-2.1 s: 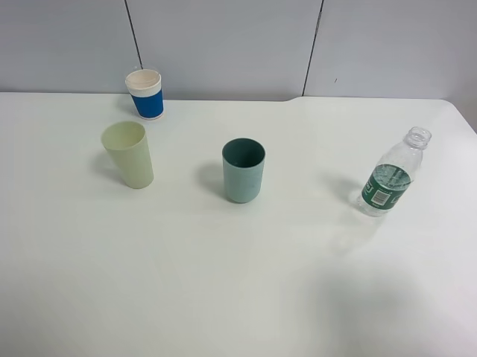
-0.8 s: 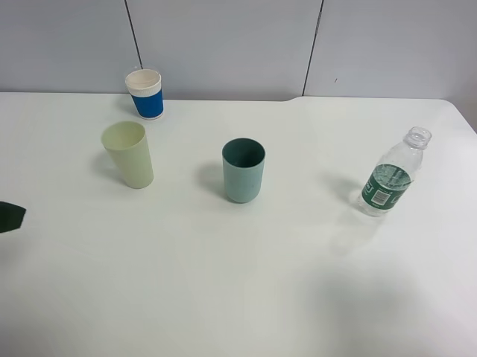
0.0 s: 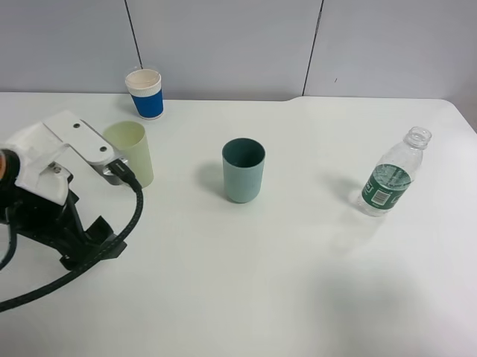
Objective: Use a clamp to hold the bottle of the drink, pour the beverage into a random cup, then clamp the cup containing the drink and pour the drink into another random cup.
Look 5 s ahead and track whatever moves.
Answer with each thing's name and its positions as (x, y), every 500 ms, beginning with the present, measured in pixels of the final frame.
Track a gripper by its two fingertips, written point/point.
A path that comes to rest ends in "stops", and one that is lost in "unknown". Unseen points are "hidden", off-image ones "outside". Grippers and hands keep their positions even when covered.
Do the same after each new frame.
black two-finger gripper: (125, 245)/(78, 198) (149, 241)/(104, 200) (157, 237)/(109, 198) (164, 240)/(118, 200) (190, 231)/(145, 193) (204, 224)/(162, 184) (220, 212)/(180, 172) (237, 202)/(197, 161) (252, 197)/(212, 157) (267, 191)/(227, 153) (273, 187)/(235, 153)

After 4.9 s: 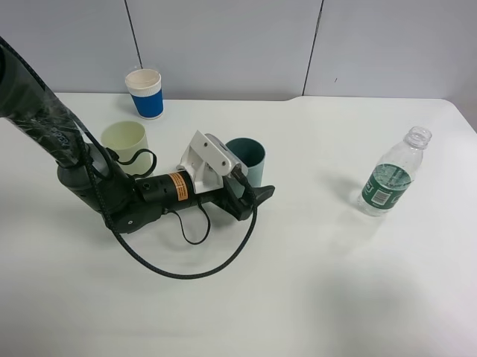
teal plastic cup: (243, 171) (243, 171) (233, 171) (189, 169) (144, 167) (99, 165) (82, 155) (64, 128) (58, 110) (57, 100) (60, 94)
black two-finger gripper: (274, 188)/(234, 151) (268, 183)/(240, 157) (258, 184)/(229, 158) (215, 179)/(179, 160) (173, 174)/(130, 163) (131, 168)/(80, 165) (111, 158)/(60, 154) (91, 131)/(42, 126) (82, 121)/(37, 102) (79, 116)/(36, 89) (77, 114)/(38, 79)

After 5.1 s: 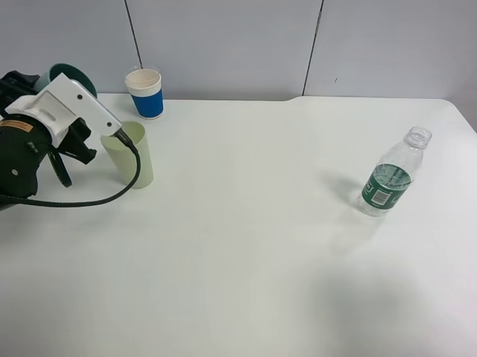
teal plastic cup: (61, 92) (66, 90) (70, 88) (72, 87) (71, 86) (71, 84) (74, 84) (84, 85) (90, 88) (90, 86) (78, 80)
black two-finger gripper: (77, 114)/(39, 77) (76, 112)/(47, 73) (74, 112)/(52, 69) (71, 111)/(53, 67) (68, 109)/(54, 65) (65, 107)/(53, 61) (64, 104)/(58, 58) (69, 102)/(70, 55) (71, 101)/(79, 55) (73, 100)/(78, 53) (82, 99)/(61, 54)

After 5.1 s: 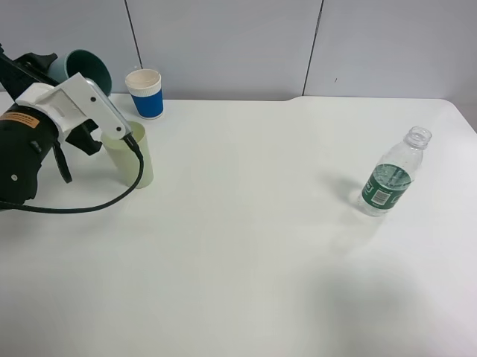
teal plastic cup: (75, 79) (83, 70) (92, 62) (125, 83) (164, 113) (196, 141) (209, 162) (197, 174) (192, 185) (191, 186) (189, 190)
black two-finger gripper: (84, 99)/(56, 55) (106, 89)/(65, 54) (127, 80)/(74, 52) (162, 105)/(111, 75) (200, 139)/(154, 105) (228, 164)/(188, 131) (240, 181)/(204, 150) (225, 188)/(191, 162) (218, 198)/(186, 172) (220, 199)/(184, 169) (222, 204)/(173, 163)

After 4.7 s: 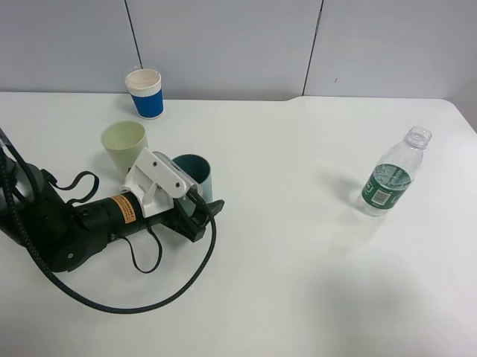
black two-finger gripper: (224, 202)/(181, 165) (221, 205)/(169, 162) (195, 189)/(140, 145) (169, 165)/(112, 119) (168, 95)/(100, 39) (100, 50)/(36, 2) outside outside outside outside outside

